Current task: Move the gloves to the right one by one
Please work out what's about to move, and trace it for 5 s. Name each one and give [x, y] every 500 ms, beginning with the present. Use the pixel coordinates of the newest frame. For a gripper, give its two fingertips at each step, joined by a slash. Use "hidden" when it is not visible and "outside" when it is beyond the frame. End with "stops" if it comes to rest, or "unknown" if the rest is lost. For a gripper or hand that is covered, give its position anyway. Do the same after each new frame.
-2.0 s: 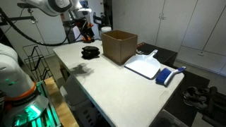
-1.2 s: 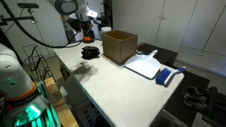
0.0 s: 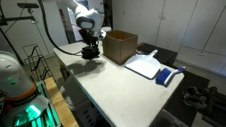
black fingerless glove: [90, 49] [90, 49] [90, 50] [90, 50] [90, 49] [90, 46] [91, 44] [93, 45] [97, 59] [98, 68] [100, 73]
gripper: [93, 52]/[89, 45] [93, 52]/[90, 47] [92, 52]/[90, 48] [91, 51]/[90, 49] [91, 49]/[91, 49] [88, 41]/[88, 41] [91, 38]/[90, 38] [91, 38]/[91, 38] [94, 53]/[94, 53] [96, 65]/[95, 64] [97, 64]/[94, 59]

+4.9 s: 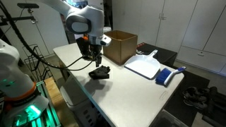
gripper: [97, 66]/[94, 61] [94, 52]/[89, 47] [93, 50]/[89, 47] [91, 49]/[86, 47] [91, 51]/[88, 50] [90, 49]/[89, 49] [90, 48]/[86, 47] [90, 49]/[86, 48] [88, 49]/[88, 49] [89, 42]/[88, 42] [95, 45]/[94, 45]

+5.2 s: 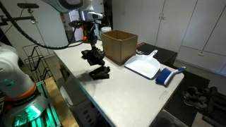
black glove with grey markings: [95, 57] [95, 66] [97, 68] [98, 69] [100, 71] stops
gripper: [94, 49]/[94, 49] [94, 59]/[94, 59] [96, 59]/[96, 59] [96, 65]/[96, 65] [99, 68]/[98, 67] [100, 60]/[96, 56] [95, 50]/[89, 46] [93, 50]/[87, 46] [91, 52]/[88, 50] [89, 51]/[89, 51] [90, 48]/[90, 48]

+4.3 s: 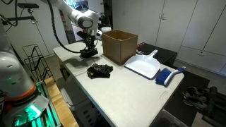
black glove: [89, 52] [89, 52] [89, 52] [89, 52] [89, 52] [88, 48] [87, 45] [92, 54] [95, 59] [97, 63] [98, 67]
gripper: [90, 52]/[89, 51] [90, 50]/[90, 50] [91, 49]/[89, 47] [92, 51]/[88, 49] [90, 52]/[90, 51] [88, 44]/[88, 43] [85, 40]/[85, 39] [91, 48]/[91, 47] [95, 54]/[95, 54] [95, 58]/[95, 58] [98, 69]/[97, 66]

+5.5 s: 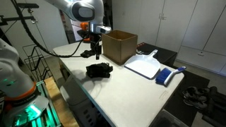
black glove: [89, 54] [89, 54] [89, 54] [89, 54] [89, 54] [87, 51] [86, 48] [94, 50] [96, 56] [96, 63] [96, 65]
gripper: [98, 60]/[94, 56] [91, 50]/[86, 46] [94, 51]/[88, 47] [92, 53]/[87, 50] [91, 54]/[88, 53] [89, 52]/[88, 52] [86, 45]/[86, 45] [93, 47]/[93, 46] [96, 55]/[95, 55] [95, 62]/[95, 61] [95, 69]/[95, 68]

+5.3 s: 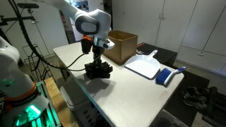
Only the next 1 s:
gripper: [96, 70]/[95, 66] [97, 59]/[94, 55] [89, 37]/[87, 35]

